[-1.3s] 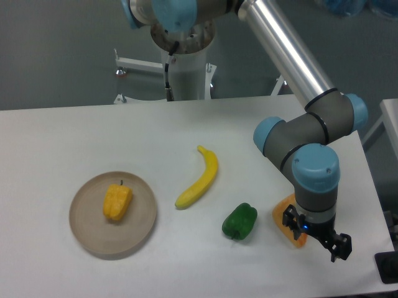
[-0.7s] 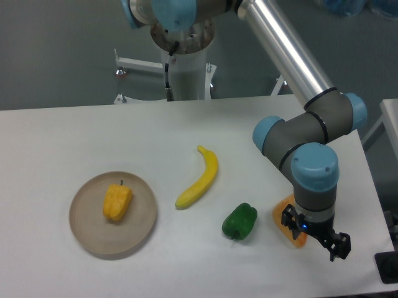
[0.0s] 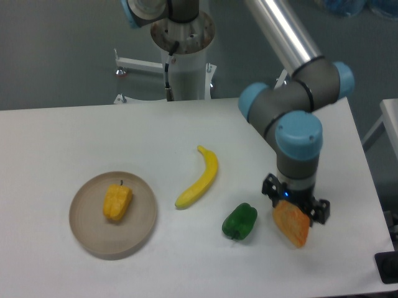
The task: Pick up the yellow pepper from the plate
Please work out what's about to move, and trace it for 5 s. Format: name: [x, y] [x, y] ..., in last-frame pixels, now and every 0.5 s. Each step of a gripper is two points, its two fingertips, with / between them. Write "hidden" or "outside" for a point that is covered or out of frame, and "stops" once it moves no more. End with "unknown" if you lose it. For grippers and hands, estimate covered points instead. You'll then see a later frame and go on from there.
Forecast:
yellow bell pepper: [118, 202] [118, 202] [118, 202] [118, 202] [118, 202] [118, 202] [118, 202] [118, 203] [157, 199] [217, 191] [266, 180]
gripper: [310, 221]/[277, 203] [264, 183]/[229, 171] [197, 185]/[162, 176] [158, 183]/[125, 172] [143, 192]/[111, 181] [134, 193]/[103, 181] [134, 197]/[104, 185] [126, 197]/[112, 191] [151, 197]/[135, 192] [236, 181]/[220, 176] [280, 172]/[264, 167]

